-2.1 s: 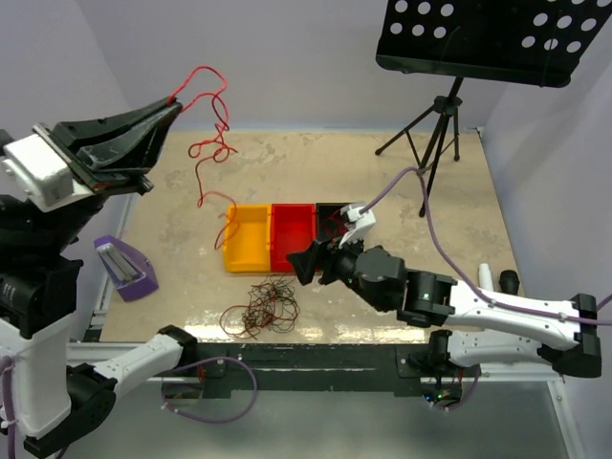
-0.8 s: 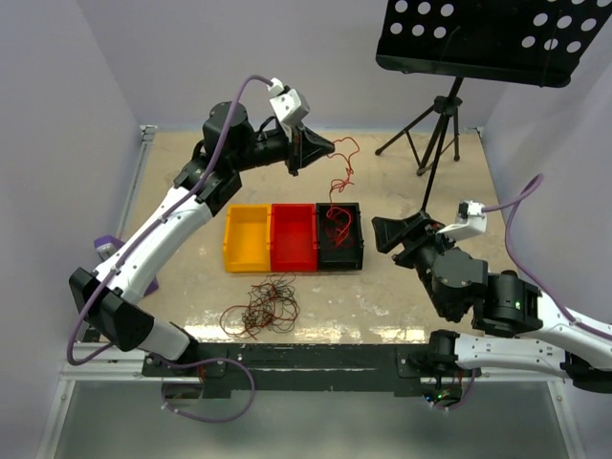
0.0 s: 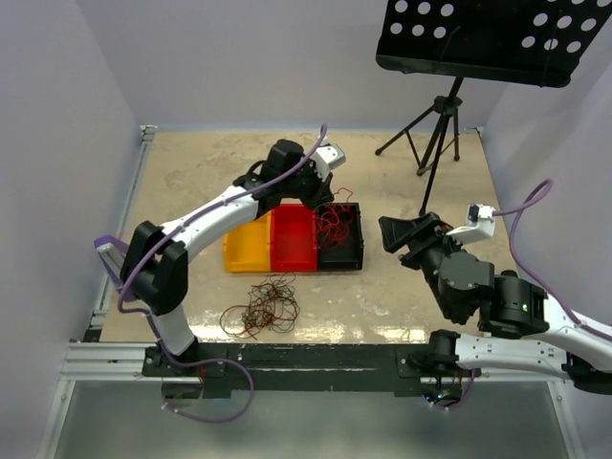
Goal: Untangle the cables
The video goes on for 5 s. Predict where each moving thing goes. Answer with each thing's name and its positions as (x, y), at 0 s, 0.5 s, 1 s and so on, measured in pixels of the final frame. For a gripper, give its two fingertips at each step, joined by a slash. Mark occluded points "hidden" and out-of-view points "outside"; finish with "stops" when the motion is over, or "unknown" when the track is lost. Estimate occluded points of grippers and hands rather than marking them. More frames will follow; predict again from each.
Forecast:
red cable: (334, 218) (341, 224) (346, 220) (338, 222) (337, 227) stops
robot's left gripper: (333, 197)/(333, 197) (352, 201)/(352, 202) (346, 210)/(346, 210) (328, 199)/(328, 199) (326, 218)/(326, 218) (329, 222)/(342, 239) (295, 190)/(305, 226) (223, 242)/(229, 275) (221, 268)/(223, 300) (233, 273)/(232, 302) (249, 242)/(251, 268)
robot's right gripper: (380, 217)/(401, 226) (377, 221)/(400, 230) (375, 223)/(398, 232) (368, 228)/(392, 236) (364, 230)/(389, 238) (362, 233)/(386, 241) (320, 252)/(348, 250) (267, 304)/(292, 288) (265, 310)/(274, 304) (288, 316)/(289, 316) (292, 303)/(292, 302)

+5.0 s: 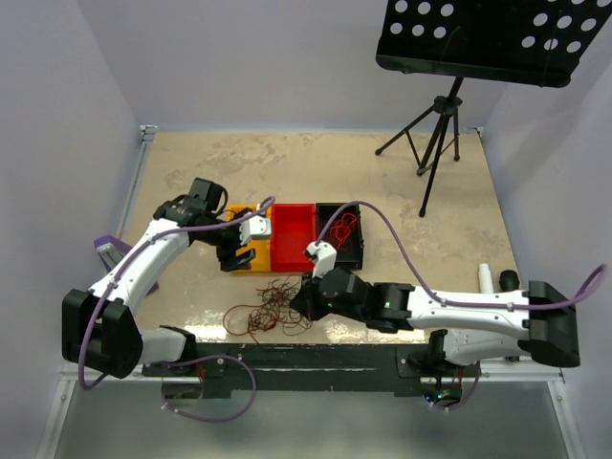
thin dark cable: (283, 302) (284, 297) (282, 266) (282, 244) (277, 245) (263, 245) (251, 237) stops
robot's left gripper: (249, 242)/(251, 267) (265, 229)/(265, 259) (270, 236)/(266, 267) (248, 197)/(259, 225) (241, 201)/(253, 227) (214, 184)/(237, 204) (207, 181)/(233, 199) (206, 181)/(232, 199) (210, 187)/(234, 208) (222, 203)/(239, 227) (226, 210)/(241, 235)
robot's right gripper: (292, 302)/(292, 302) (292, 290)/(292, 290) (284, 257)/(284, 257) (282, 231)/(282, 231) (280, 237)/(280, 237) (268, 248)/(268, 247) (246, 218)/(246, 218) (240, 227)/(257, 220) (273, 242)/(290, 234) (287, 280)/(301, 272) (286, 289)/(297, 282)

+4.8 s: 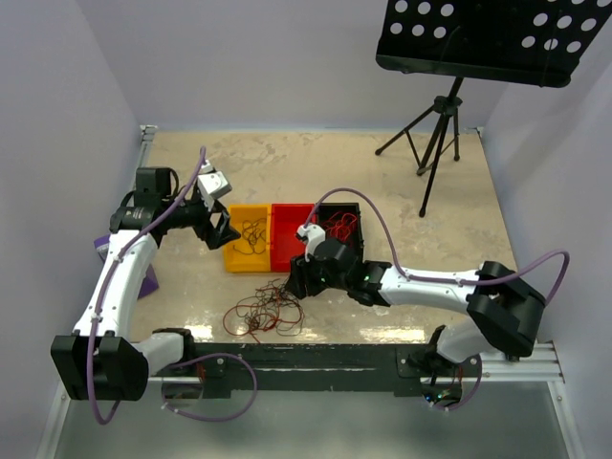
red cable: (260, 316) (260, 316) (271, 288) (285, 296) (290, 296) (287, 298) (285, 298) (281, 296) (276, 294) (276, 294) (299, 266)
thin dark cable: (260, 316) (260, 316) (263, 301) (269, 302) (271, 299) (269, 301) (269, 302) (267, 302) (267, 303) (267, 303) (288, 287)
long black cable: (274, 305) (274, 305) (271, 281) (266, 289) (268, 283) (263, 291) (258, 291) (247, 278) (237, 279) stops
robot's left gripper: (226, 209)/(240, 234) (227, 210)/(241, 235) (240, 215)/(250, 242) (263, 231)/(263, 266) (264, 241)/(265, 270) (267, 251)/(261, 284) (265, 273)/(265, 273) (249, 262)/(249, 262) (242, 263)/(242, 263) stops
robot's right gripper: (286, 287)/(297, 280) (293, 289)/(293, 289) (276, 264)/(276, 264) (260, 274)/(260, 274) (271, 262)/(271, 262) (260, 269)/(260, 269) (245, 272)/(249, 267) (284, 278)/(308, 269) (305, 303)/(332, 297) (305, 293)/(320, 290) (314, 258)/(314, 258)

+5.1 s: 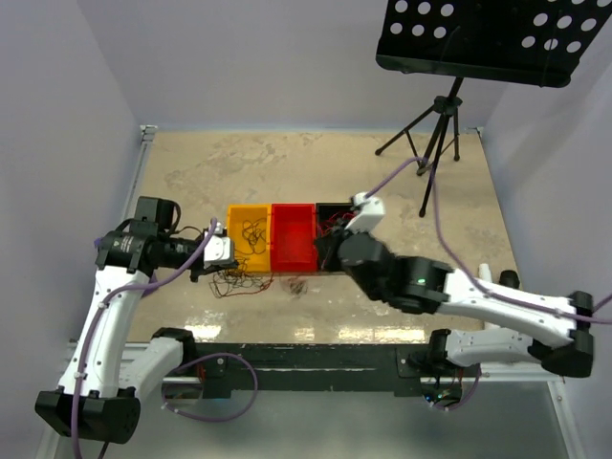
red cable: (303, 261) (338, 213) (336, 203) (329, 196) (321, 188) (297, 191) (278, 190) (272, 201) (267, 204) (268, 207) (274, 205)
thin dark cable: (292, 284) (329, 251) (312, 243) (290, 235) (271, 230) (336, 274) (268, 248) (297, 261) (280, 266) (287, 267) (279, 273)
long black cable: (234, 281) (232, 283) (227, 290) (220, 298) (214, 306) stops
robot's left gripper: (238, 265)/(238, 265) (224, 282)/(224, 282) (213, 297)/(213, 297) (228, 249)/(228, 272) (246, 221)/(252, 249) (270, 230)/(270, 264) (271, 232)/(270, 264) (272, 231)/(271, 249) (272, 233)/(270, 260) (270, 237)/(267, 266) (271, 242)/(269, 254)
robot's right gripper: (317, 239)/(317, 239) (381, 174)/(381, 174) (504, 123)/(504, 123) (403, 141)/(403, 141) (354, 149)/(354, 149) (314, 140)/(314, 140) (302, 140)/(302, 140) (290, 149)/(290, 149) (287, 153)/(287, 153) (284, 155)/(284, 155) (276, 159)/(276, 159)

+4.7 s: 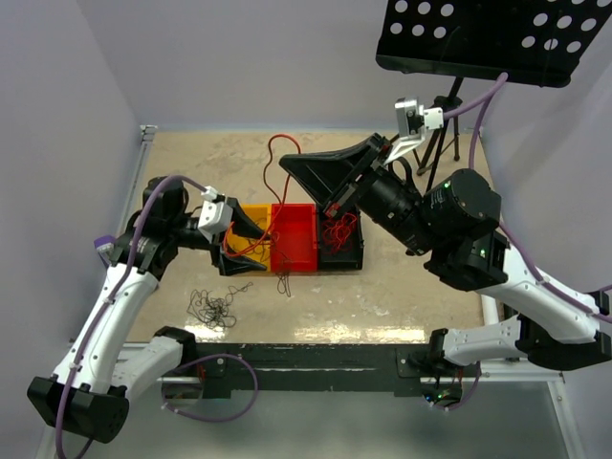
red cable: (267, 208) (280, 202) (293, 196) (325, 187) (424, 144) (379, 161) (346, 177) (344, 185) (342, 193) (350, 182) (370, 167)
thin dark cable: (282, 269) (276, 277) (270, 286) (300, 286) (290, 289) (282, 284) (275, 275) (270, 258) (265, 241) (270, 248) (260, 235)
robot's left gripper: (271, 237)/(267, 266) (270, 246)/(270, 248) (264, 253)/(264, 254) (256, 262)/(256, 262) (245, 257)/(245, 257) (250, 243)/(250, 244) (250, 229)/(250, 230) (243, 207)/(243, 207) (242, 202)/(242, 203) stops
robot's right gripper: (282, 156)/(282, 156) (277, 159)/(277, 159) (318, 142)/(318, 142) (377, 118)/(377, 118) (474, 87)/(474, 87) (432, 103)/(432, 103) (370, 125)/(370, 125) (358, 128)/(358, 128) (356, 146)/(356, 146) (373, 133)/(373, 133) (382, 126)/(382, 126)

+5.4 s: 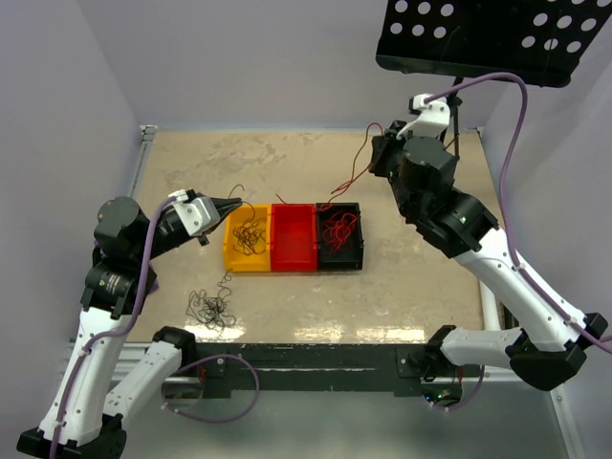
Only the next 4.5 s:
red cable: (342, 177) (369, 175) (354, 194) (351, 206) (341, 222) (336, 228) stops
thin dark cable: (247, 229) (263, 245) (251, 232) (251, 240) (255, 235) (257, 235) (258, 238) (258, 242) stops
robot's right gripper: (378, 137)/(378, 137) (388, 130)/(388, 130) (378, 150)/(378, 150) (372, 162)/(372, 162) (361, 186)/(361, 186) (351, 205)/(351, 205) (340, 221)/(340, 221) (326, 229)/(343, 226) (327, 210)/(350, 209) (371, 214)/(396, 226)

